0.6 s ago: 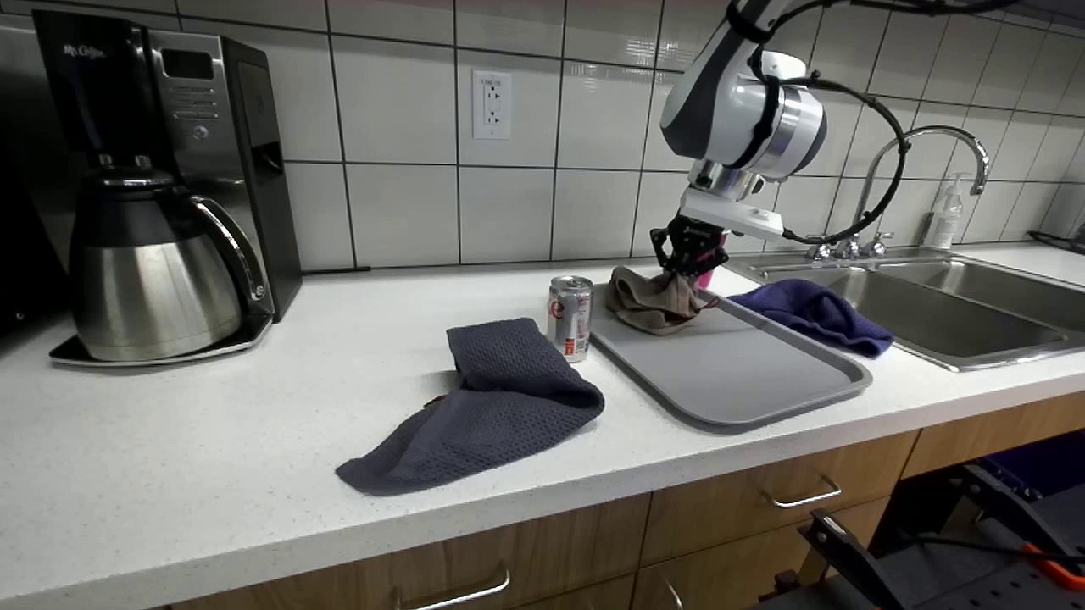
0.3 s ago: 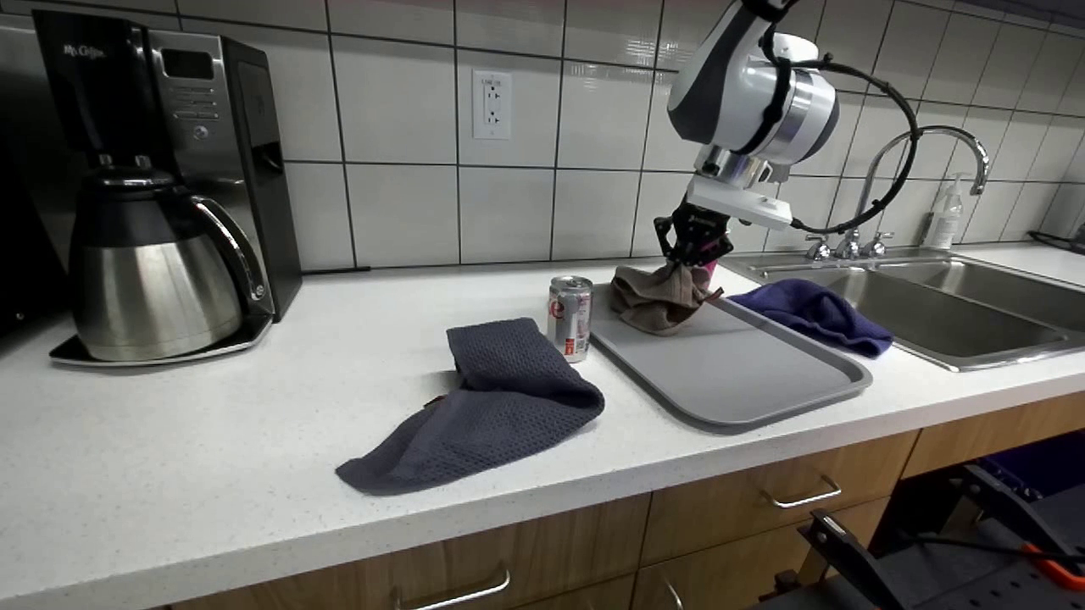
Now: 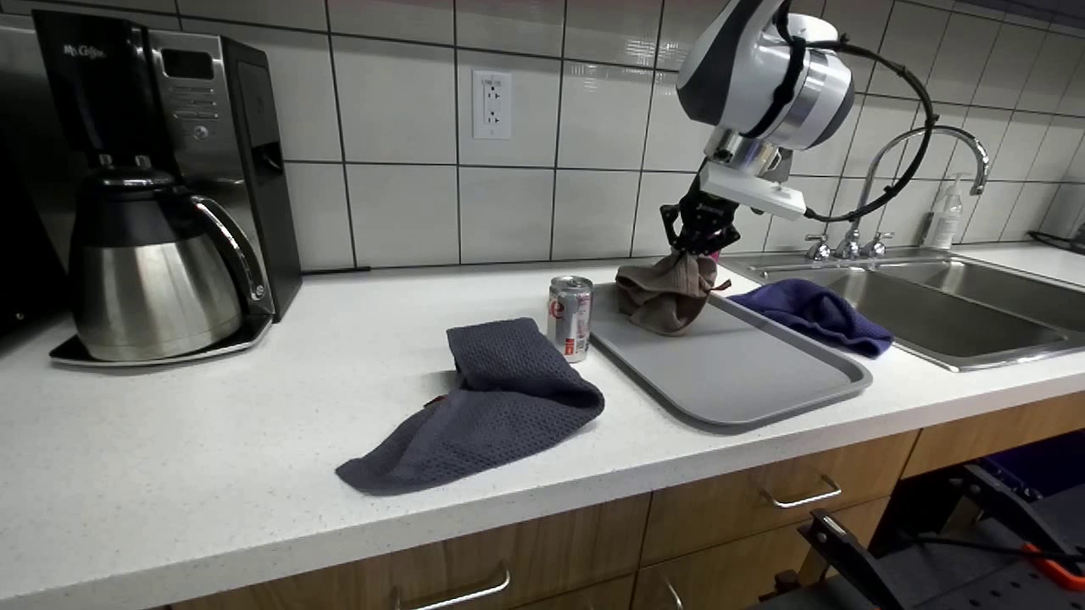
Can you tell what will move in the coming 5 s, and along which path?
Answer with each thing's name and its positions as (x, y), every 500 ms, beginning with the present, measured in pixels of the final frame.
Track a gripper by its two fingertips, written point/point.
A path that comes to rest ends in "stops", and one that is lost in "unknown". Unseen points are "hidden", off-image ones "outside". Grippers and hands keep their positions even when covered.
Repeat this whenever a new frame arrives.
brown cloth: (668, 293) (662, 286) (653, 280) (636, 276) (615, 269) (595, 265) (578, 263) (560, 261) (539, 263) (519, 269) (505, 290)
gripper: (677, 271)/(674, 270) (671, 256)/(668, 256) (658, 252)/(655, 252) (641, 246)/(639, 245) (617, 238)/(614, 237) (598, 235)/(596, 235) (577, 235)/(575, 235) (560, 232)/(557, 232) (539, 232)/(536, 232) (519, 234)/(517, 235) (504, 242)/(501, 242)

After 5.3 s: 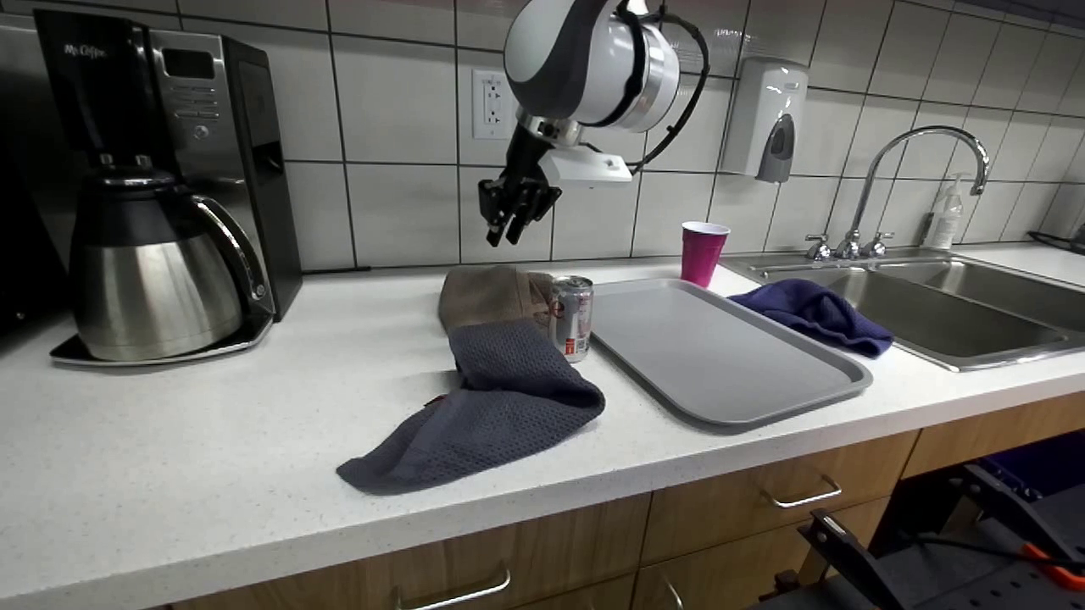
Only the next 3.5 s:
gripper: (509, 240)/(493, 243) (531, 232)/(493, 238) (549, 233)/(508, 240) (575, 236)/(534, 242) (601, 232)/(560, 237) (627, 224)/(586, 227) (658, 224)/(618, 228) (675, 227)/(637, 232)

